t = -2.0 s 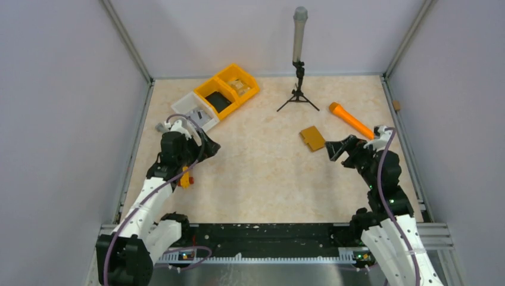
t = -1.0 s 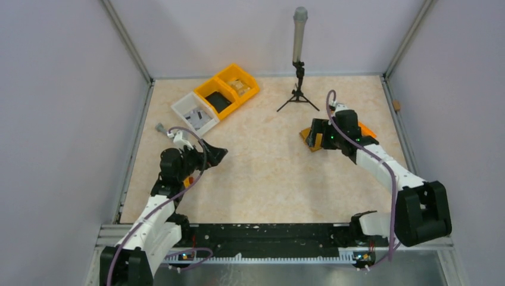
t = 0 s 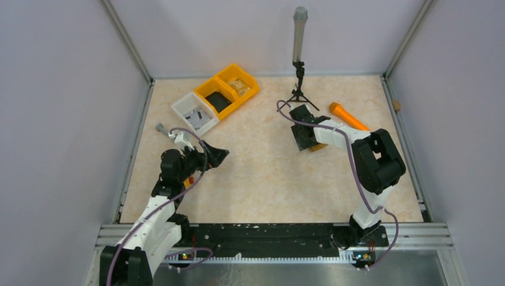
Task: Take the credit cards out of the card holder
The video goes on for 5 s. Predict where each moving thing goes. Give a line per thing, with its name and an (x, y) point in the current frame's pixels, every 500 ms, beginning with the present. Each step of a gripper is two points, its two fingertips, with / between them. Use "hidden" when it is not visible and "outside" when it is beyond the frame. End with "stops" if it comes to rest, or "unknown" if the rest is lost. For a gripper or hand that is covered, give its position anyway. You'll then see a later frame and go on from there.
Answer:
tan leather card holder: (313, 139) (312, 138) (289, 144) (266, 168) (262, 172) (260, 173) (260, 173) (260, 173) (260, 165) (261, 163) (266, 166)
robot's left gripper: (214, 154)/(228, 151) (214, 154)/(227, 151) (217, 153)/(230, 150) (227, 154)/(236, 152) (226, 159)/(238, 156) (238, 176)/(252, 171) (245, 185)/(257, 180) (255, 183)/(261, 180) (256, 170)/(257, 170) (255, 169)/(256, 170) (258, 173)/(259, 174)
robot's right gripper: (306, 147)/(318, 142) (312, 145)/(313, 145) (290, 133)/(290, 132) (270, 148)/(270, 148) (264, 164)/(280, 158) (267, 173)/(273, 172) (267, 175)/(269, 175) (268, 176)/(270, 176) (267, 170)/(272, 170) (267, 156)/(278, 167) (260, 149)/(271, 160)

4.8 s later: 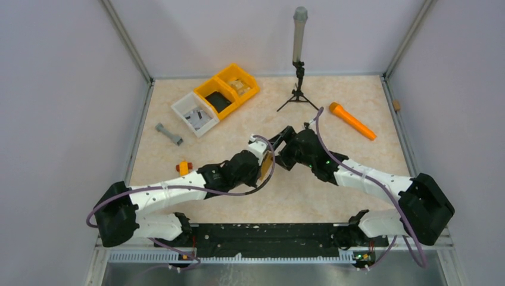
tan leather card holder: (266, 166) hidden (265, 164) (268, 163) (268, 157) (266, 156) (264, 156) (262, 154) (260, 153) (258, 153) (256, 153)
robot's left gripper: (258, 173)/(260, 174) (262, 174)/(264, 176) (246, 154)/(262, 160) (257, 162)/(263, 164) (256, 167)/(262, 169) (259, 166)/(262, 169) (262, 166)/(262, 166) (263, 164)/(265, 165) (258, 163)/(259, 164) stops
robot's right gripper: (261, 145)/(271, 158) (268, 161)/(269, 163) (265, 157)/(266, 157) (264, 155)/(265, 155) (264, 152)/(264, 152) (263, 149)/(264, 149) (260, 151)/(263, 149) (263, 151)/(273, 150) (262, 155)/(275, 154) (258, 155)/(270, 154) (260, 154)/(266, 153)

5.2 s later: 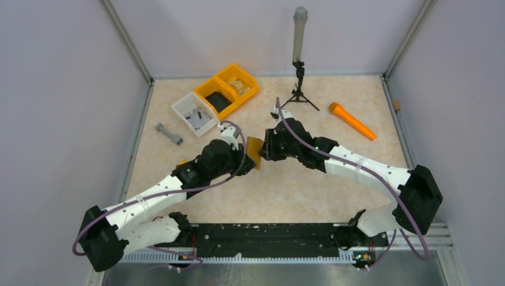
tan leather card holder: (254, 152) (250, 148) (256, 143) (263, 141) (264, 138) (274, 140) (280, 145) (272, 144) (268, 133) (268, 130) (267, 128)
robot's left gripper: (253, 163)/(255, 163) (249, 158)/(251, 158) (257, 154)/(258, 154) (264, 153)/(265, 153) (265, 150)/(265, 150) (262, 151)/(268, 151) (259, 155)/(271, 155) (254, 155)/(264, 157) (255, 146)/(261, 151) (256, 132)/(261, 137) (262, 133)/(265, 134)
robot's right gripper: (261, 153)/(266, 152) (278, 155)/(290, 153) (275, 154)/(290, 149) (262, 148)/(275, 144) (280, 136)/(286, 136) (285, 140)/(285, 140) (282, 134)/(282, 134) (282, 123)/(282, 123) (276, 113)/(276, 113) (271, 108)/(271, 108) (270, 108)/(270, 108)

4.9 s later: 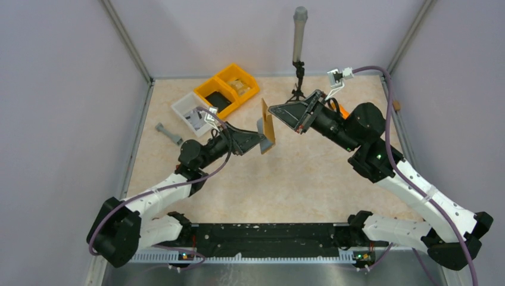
tan leather card holder: (267, 128) (270, 127) (273, 127) (269, 151) (266, 172) (266, 176) (267, 179) (268, 180) stops
robot's left gripper: (261, 132)/(264, 134) (269, 130)/(265, 130) (263, 129)/(263, 129) (265, 144)/(265, 144) (259, 170)/(259, 170) (257, 171)/(257, 171) (257, 174)/(259, 173) (258, 174)/(258, 174) (259, 175)/(259, 175) (259, 175)/(260, 175) (253, 179)/(265, 177)
robot's right gripper: (270, 108)/(270, 108) (276, 105)/(276, 105) (286, 111)/(286, 111) (286, 140)/(286, 140) (281, 168)/(289, 166) (269, 179)/(282, 175) (270, 180)/(272, 179) stops

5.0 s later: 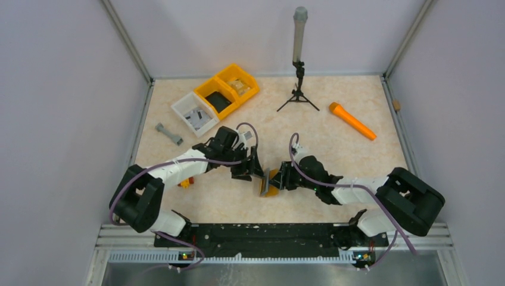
tan leather card holder: (270, 182) (265, 182) (265, 181) (267, 174) (267, 166) (270, 163) (282, 155) (292, 153) stops
yellow two-compartment bin: (227, 92) (227, 92) (227, 92) (227, 92) (227, 92) (227, 92) (227, 92) (227, 92) (227, 92) (231, 100) (244, 125)
white plastic bin: (195, 113) (195, 113) (195, 113) (195, 113) (195, 113) (195, 113) (195, 113) (195, 113) (195, 114) (195, 121) (200, 140)
robot's left gripper: (253, 179)/(265, 177) (255, 182)/(258, 182) (256, 186)/(257, 186) (259, 177)/(259, 176) (260, 168)/(260, 167) (260, 166)/(260, 166) (242, 147)/(255, 145) (197, 118)/(217, 109) (197, 113)/(214, 103) (207, 118)/(211, 116) (217, 144)/(222, 142)
robot's right gripper: (268, 182)/(274, 181) (268, 181)/(276, 180) (268, 184)/(277, 184) (270, 179)/(277, 180) (274, 168)/(280, 167) (280, 164)/(281, 164) (291, 157)/(292, 158) (302, 156)/(304, 156) stops

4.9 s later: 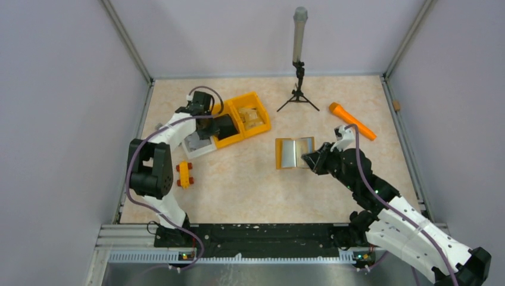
tan leather card holder: (295, 152) (293, 155) (286, 156) (275, 157) (273, 161) stops
yellow two-compartment bin: (238, 120) (258, 138) stops
white plastic bin: (195, 136) (212, 148) stops
robot's left gripper: (212, 137)/(216, 135) (226, 151)/(235, 148) (249, 151)/(257, 152) (277, 163)/(282, 163) (275, 163)/(279, 163) (274, 163)/(277, 163) (271, 164)/(274, 164) (273, 163)/(275, 163) (273, 164)/(274, 164) (273, 164)/(273, 164) (269, 163)/(269, 163)
robot's right gripper: (304, 155)/(305, 155) (303, 157)/(304, 157) (294, 158)/(295, 158) (283, 157)/(284, 157) (284, 163)/(285, 163) (281, 164)/(281, 164) (282, 165)/(282, 165) (281, 163)/(281, 163) (278, 162)/(279, 162) (276, 164)/(278, 164) (279, 160)/(280, 160)

